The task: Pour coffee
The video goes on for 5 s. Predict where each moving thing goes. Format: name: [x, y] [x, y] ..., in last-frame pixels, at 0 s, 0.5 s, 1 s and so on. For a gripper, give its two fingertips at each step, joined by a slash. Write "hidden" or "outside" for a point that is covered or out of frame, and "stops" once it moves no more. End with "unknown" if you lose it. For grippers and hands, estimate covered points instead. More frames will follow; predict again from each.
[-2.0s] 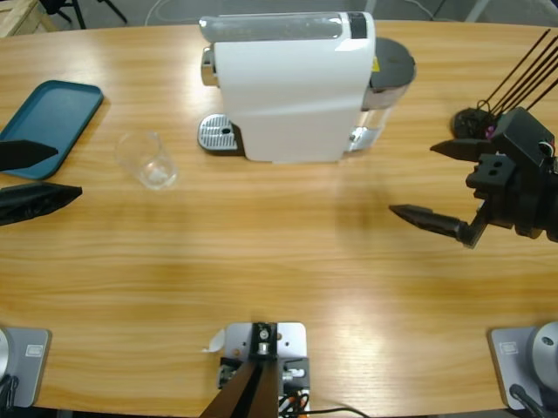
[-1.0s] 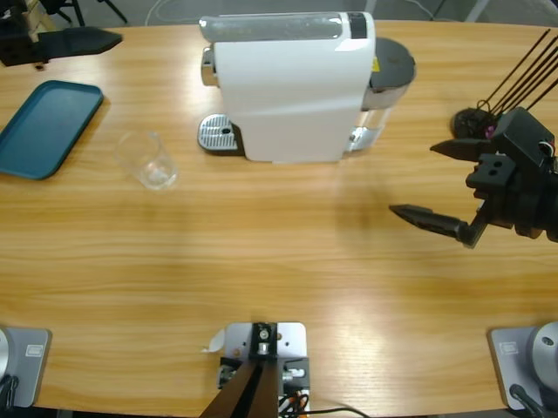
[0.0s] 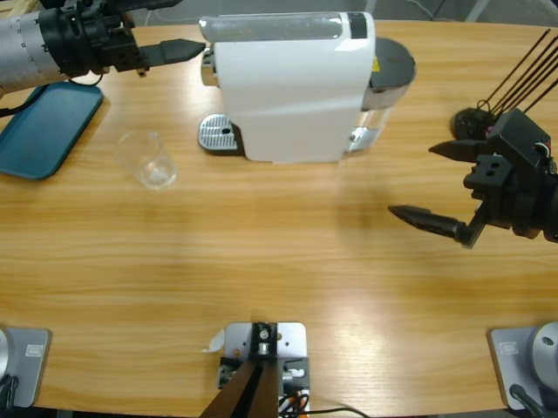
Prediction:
silver coffee machine lever: [270, 27] [270, 26] [296, 18] [322, 10] [332, 7] stops
robot's left gripper: [185, 46]/[174, 4] [188, 19]/[188, 19] [186, 22]/[186, 22] outside outside outside/[21, 111] [1, 126]/[44, 152] outside/[30, 152] stops
robot's right gripper: [409, 212]/[448, 154] [409, 212]/[448, 154] [409, 212]/[448, 154] [409, 212]/[447, 154] [408, 212]/[447, 154] [443, 204]/[490, 153] [510, 116]/[548, 115] [528, 118]/outside [522, 119]/[556, 130] [501, 121]/[534, 130] [497, 119]/[529, 128]

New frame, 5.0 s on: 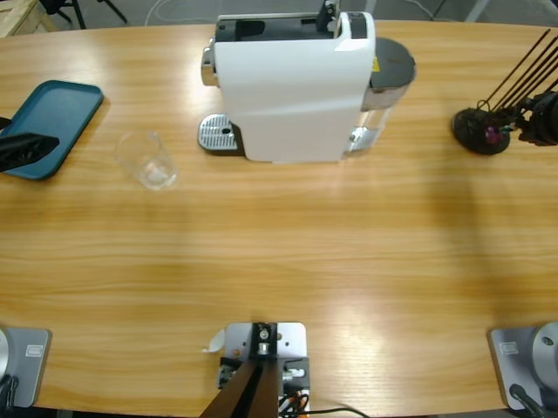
blue coffee capsule: [507, 123] hidden hidden hidden hidden hidden [406, 96] [218, 2] [219, 4] [220, 5] [224, 5]
robot's right gripper: [497, 119]/[529, 128] [505, 123]/[528, 130] [515, 121]/[517, 122] [520, 121]/[521, 121] outside outside [498, 100]/[498, 100] outside outside outside outside

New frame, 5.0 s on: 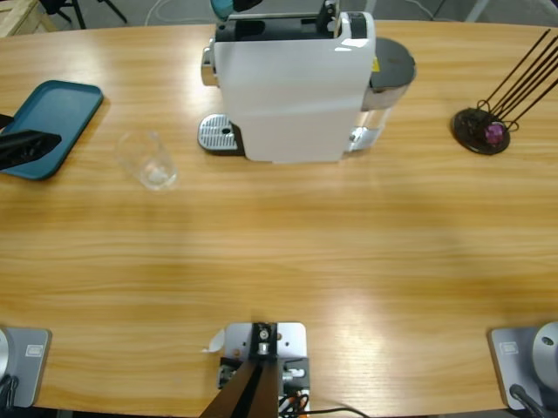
silver coffee machine lever: [332, 7] [332, 7] [332, 7] [332, 7] [332, 7] [332, 7] [332, 7] [326, 7] [304, 12] [272, 19] hidden
blue coffee capsule: [224, 5] [240, 10] hidden hidden hidden hidden hidden hidden hidden hidden hidden
robot's right gripper: outside outside [255, 14]/outside [253, 30]/outside outside outside outside outside outside outside [219, 26]/[219, 26]

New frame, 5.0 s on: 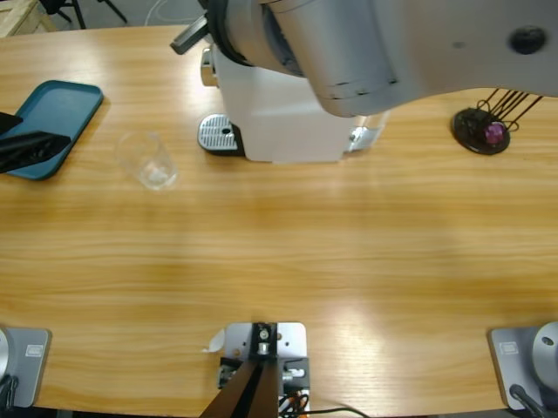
clear glass cup: [146, 160] [146, 160] [146, 160] [146, 160] [140, 153] [145, 153] [166, 144] [188, 128] [205, 116] stops
robot's left gripper: outside/[42, 148] [21, 128]/[69, 150] [65, 150]/[109, 175] [104, 165]/[143, 188] [106, 145]/[149, 161] [126, 152]/[137, 156] [159, 118]/[168, 127] [181, 110]/[188, 117] [187, 99]/[211, 125] [190, 106]/[216, 135] [174, 106]/[200, 138]
robot's right gripper: [219, 26]/[219, 26] [378, 52]/outside [487, 173]/[554, 111] [483, 187]/[547, 127] [493, 189]/[556, 131] [499, 183]/outside [519, 174]/outside [532, 169]/outside stops

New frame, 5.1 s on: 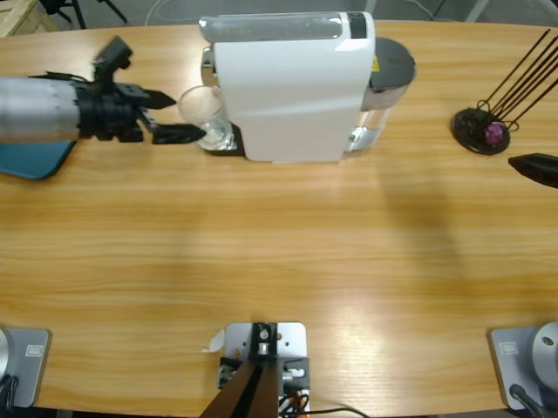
robot's left gripper: [161, 102]/[188, 134] outside/[6, 141] outside [0, 138]/[39, 152] outside/[39, 149] outside/[39, 149] outside/[39, 148] outside/[41, 149] outside/[43, 150] stops
robot's right gripper: [534, 165]/outside [556, 130]/[556, 130] outside outside outside outside outside [367, 2]/[367, 2] [368, 6]/[368, 6] [360, 9]/[360, 9] outside

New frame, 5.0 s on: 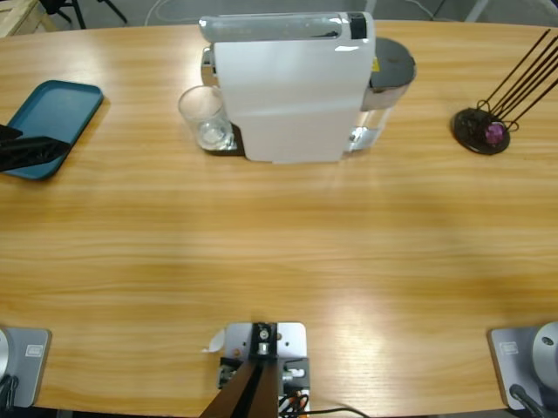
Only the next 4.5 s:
robot's left gripper: [0, 135]/[47, 151] [3, 135]/[49, 151] [5, 135]/[50, 152] [9, 135]/[52, 152] [13, 137]/[54, 155] [13, 137]/[54, 156] [13, 125]/[51, 148] stops
robot's right gripper: outside [498, 48]/[556, 2] [501, 99]/outside [483, 168]/[538, 123] [495, 178]/[546, 124] [495, 192]/[543, 133] [503, 185]/[551, 136] [504, 185]/[552, 136] [502, 189]/[549, 141] [502, 190]/[549, 141]

